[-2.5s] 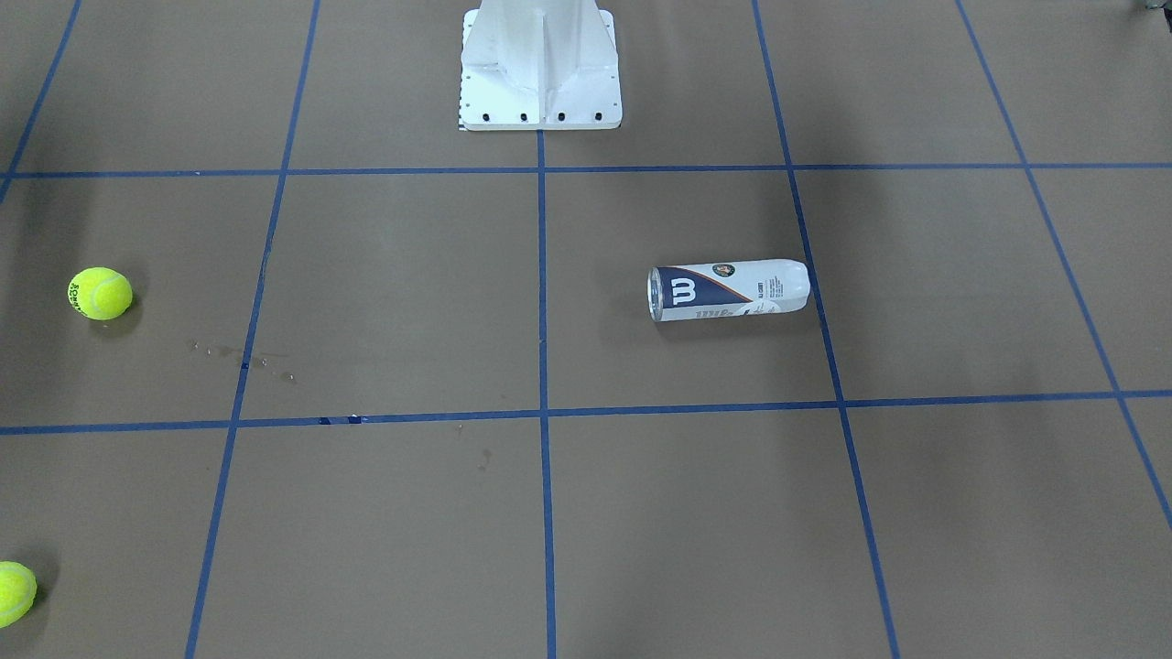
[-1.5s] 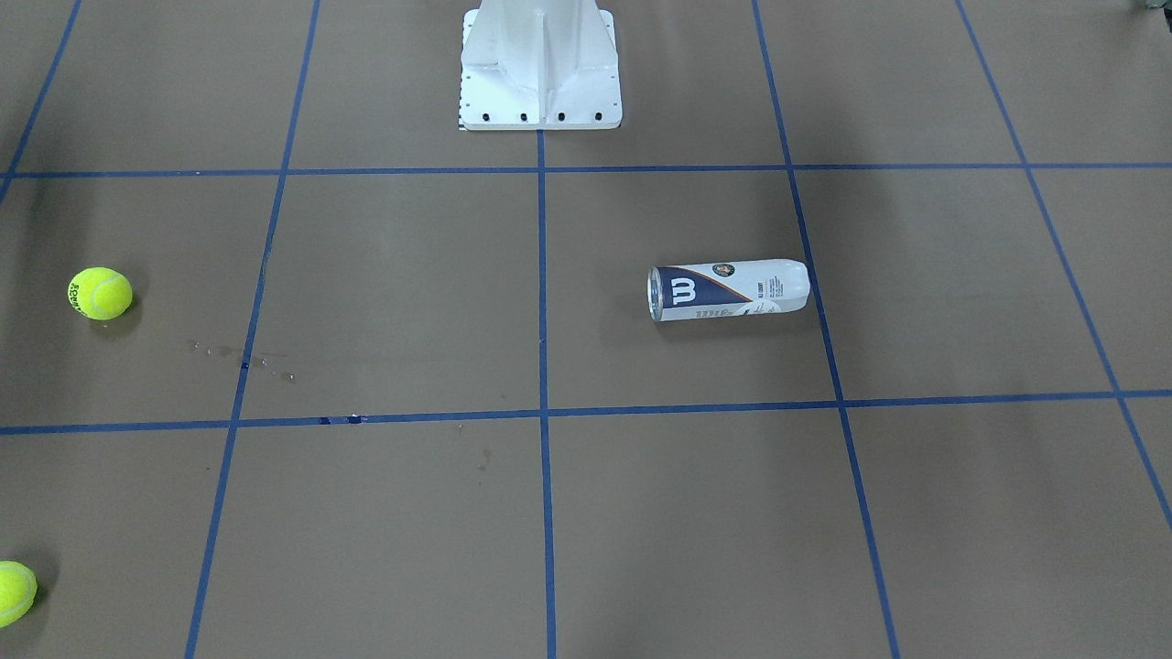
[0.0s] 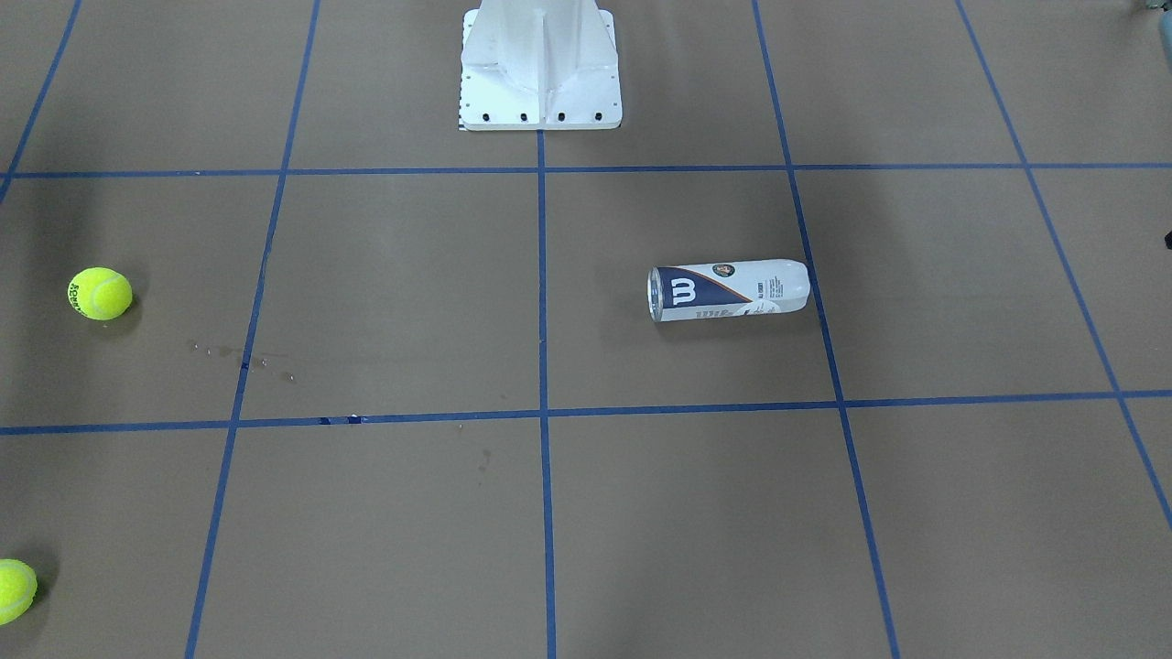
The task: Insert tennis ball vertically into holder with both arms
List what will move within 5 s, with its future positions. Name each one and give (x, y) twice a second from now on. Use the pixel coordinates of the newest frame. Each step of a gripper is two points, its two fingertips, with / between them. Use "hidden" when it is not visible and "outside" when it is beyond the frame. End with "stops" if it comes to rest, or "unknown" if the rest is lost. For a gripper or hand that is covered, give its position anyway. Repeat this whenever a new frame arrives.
robot's left gripper: outside/(1126, 260) (997, 305)/(925, 255) (789, 296)/(737, 242) (702, 270)/(669, 213) (689, 273)/(667, 215) (661, 290)/(650, 233) (663, 313)/(653, 258) (666, 322)/(655, 268) (667, 319)/(657, 266) (662, 316)/(653, 263) (656, 312)/(648, 265)

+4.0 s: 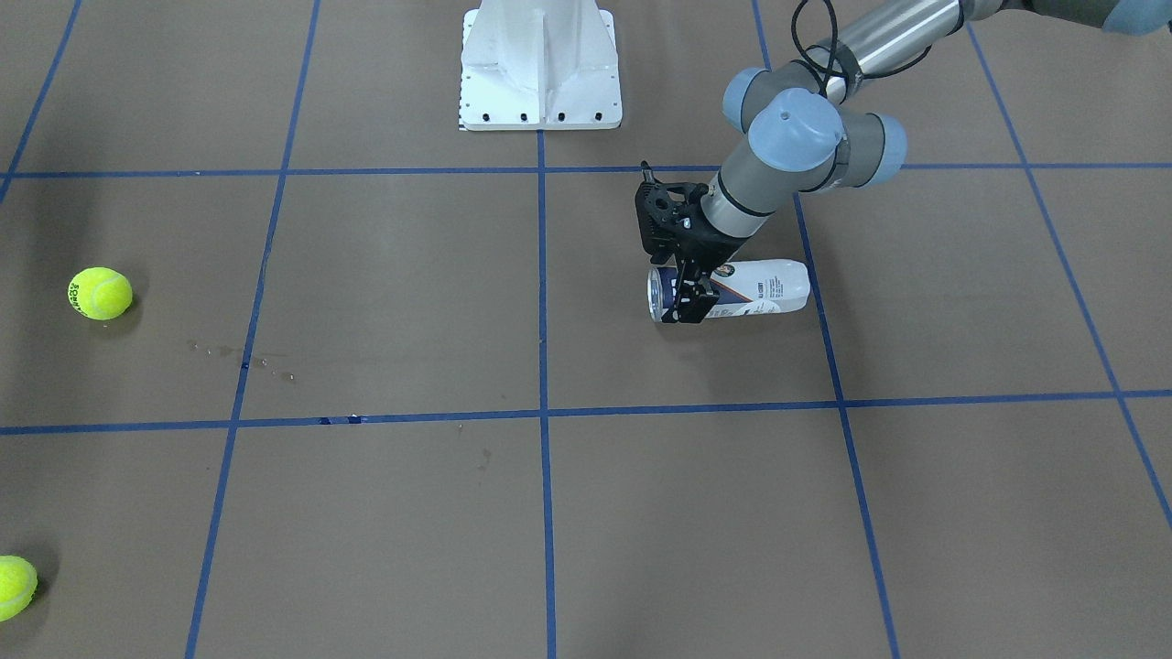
white and blue tennis ball can: (729, 291) (725, 287) (721, 282) (696, 263) (651, 230) (605, 210) (559, 196) (513, 183) (486, 171) (471, 159) (456, 148)
robot's left gripper: (667, 319)/(657, 266) (662, 316)/(653, 263) (656, 312)/(649, 265) (634, 292)/(630, 247) (583, 257)/(577, 206) (537, 222)/(528, 166) (489, 225)/(484, 166) (453, 191)/(454, 130) (418, 149)/(425, 91) (407, 114)/(418, 56) (422, 151)/(424, 89)

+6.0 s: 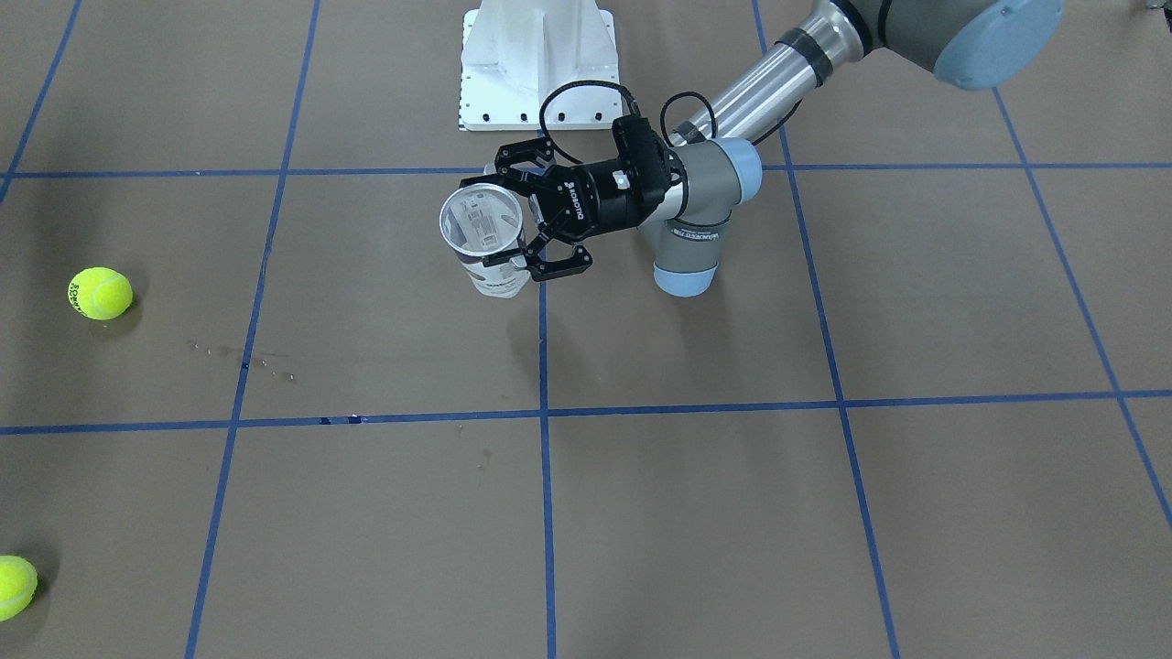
white and blue tennis ball can: (489, 243) (509, 273) (527, 299) (521, 289) (516, 279) (515, 275) (515, 275) (516, 275) (521, 277) stops
robot's left gripper: (493, 269)/(469, 203) (523, 309)/(493, 246) (525, 312)/(496, 252) (510, 294)/(488, 236) (502, 283)/(484, 225) (501, 280)/(483, 223) (498, 277)/(481, 219) (501, 280)/(482, 221) (503, 283)/(485, 223) (510, 287)/(490, 226) (517, 289)/(497, 227)

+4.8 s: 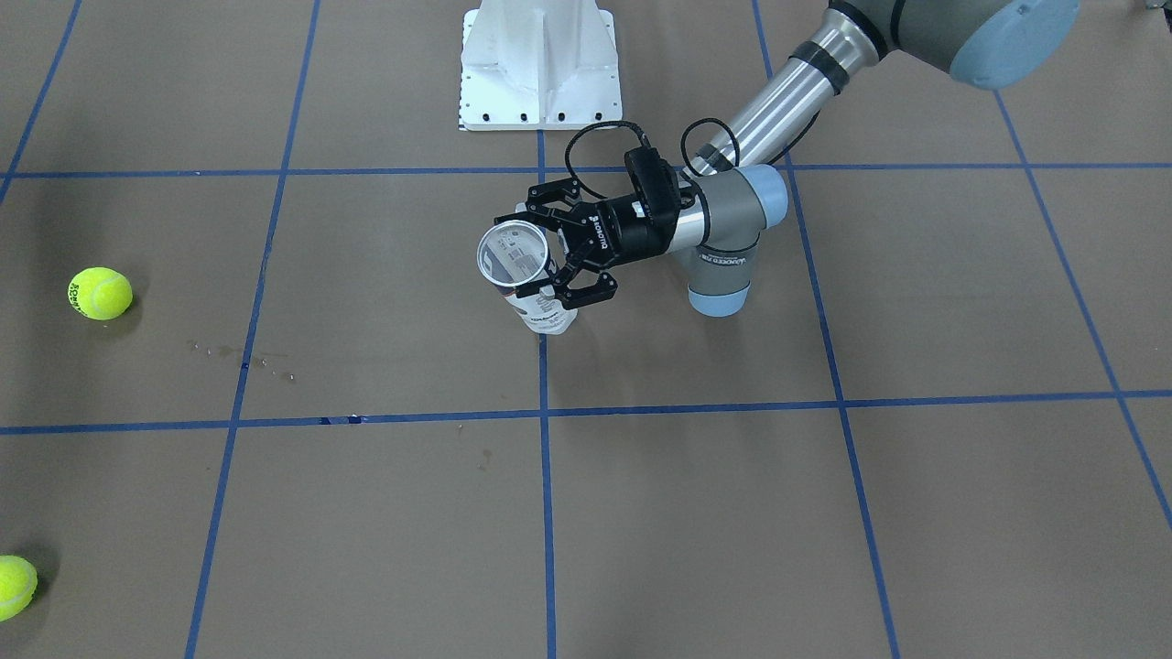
robot's left gripper: (515, 288)/(496, 228) (520, 292)/(499, 227) (522, 294)/(500, 228) (521, 291)/(498, 221) (516, 285)/(494, 211) (544, 316)/(519, 239) (604, 345)/(584, 270) (610, 331)/(598, 261) (559, 306)/(551, 243) (545, 312)/(538, 252) (528, 315)/(520, 254)

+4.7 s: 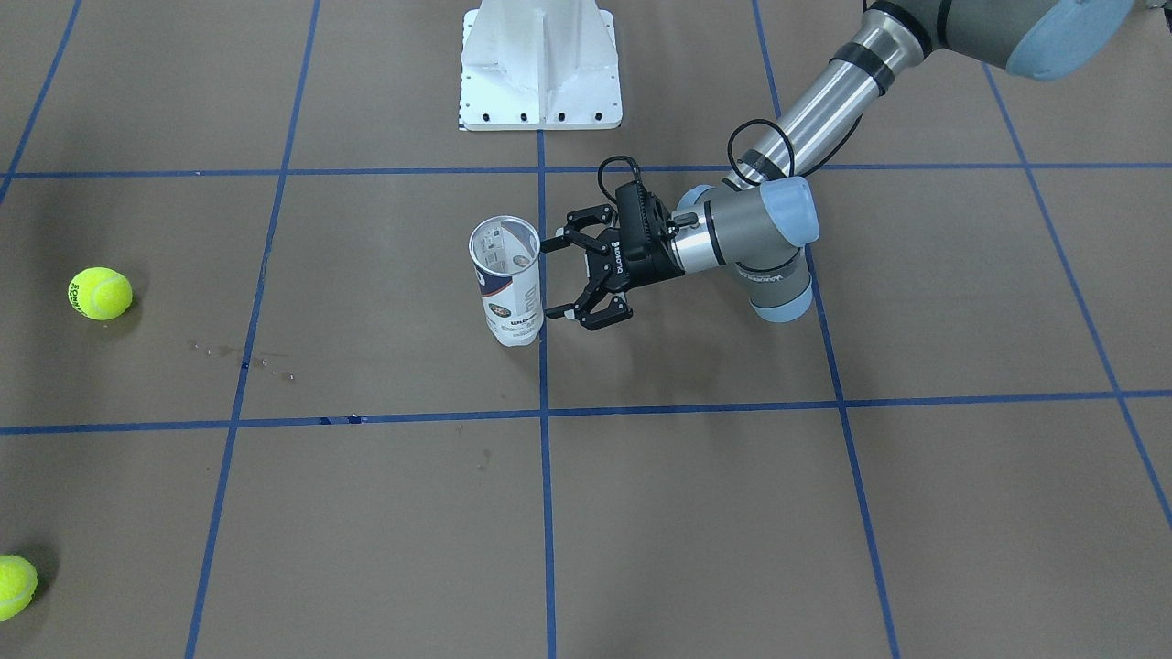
yellow tennis ball: (101, 293) (101, 293) (101, 293) (101, 293) (101, 293) (101, 293) (101, 293) (101, 293) (101, 293) (102, 294) (153, 277)
robot's left gripper: (540, 313)/(533, 253) (524, 315)/(516, 255) (520, 317)/(510, 257) stops
robot's right gripper: outside outside outside outside outside (60, 338)/outside (105, 316)/(32, 315) (119, 298)/(47, 299) (127, 292)/(56, 292) (124, 294)/(74, 295) (145, 296)/(94, 301)

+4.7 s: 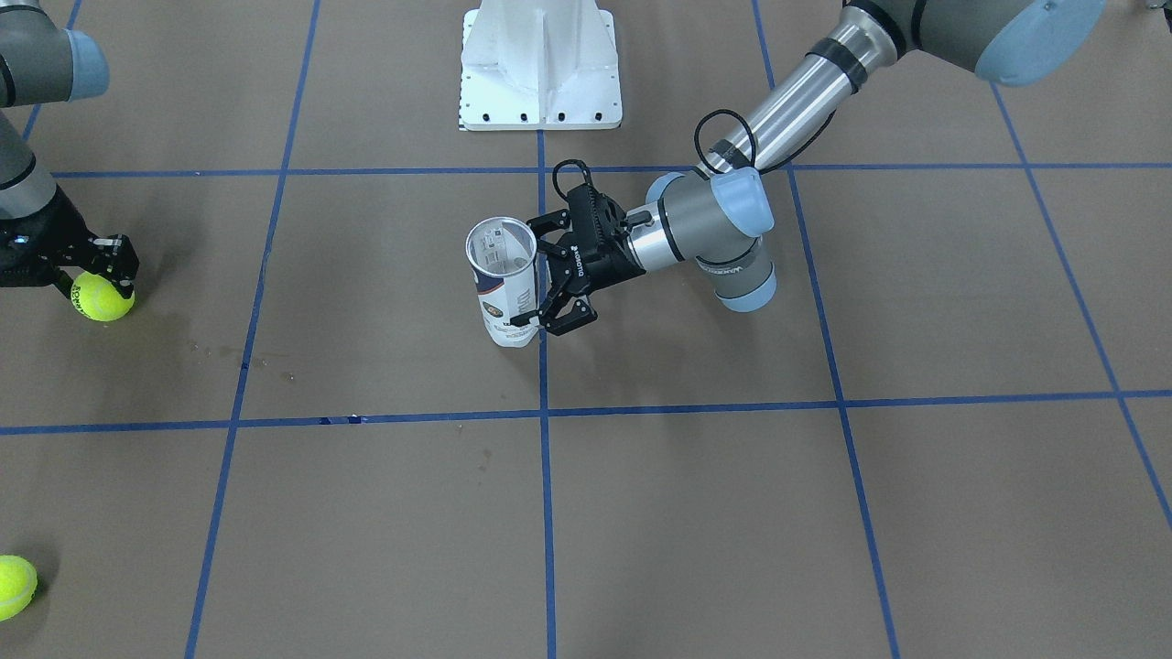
yellow tennis ball: (103, 295) (175, 269) (248, 243) (317, 220) (376, 205) (422, 198) (446, 205) (467, 212) (483, 220) stops
robot's right gripper: (130, 293)/(79, 294) (153, 295)/(102, 302) (232, 244)/(188, 255) (359, 210)/(311, 218) (421, 192)/(371, 196) (456, 190)/(405, 192) (490, 206)/(437, 206) (509, 213)/(454, 210) (518, 222)/(463, 218) stops

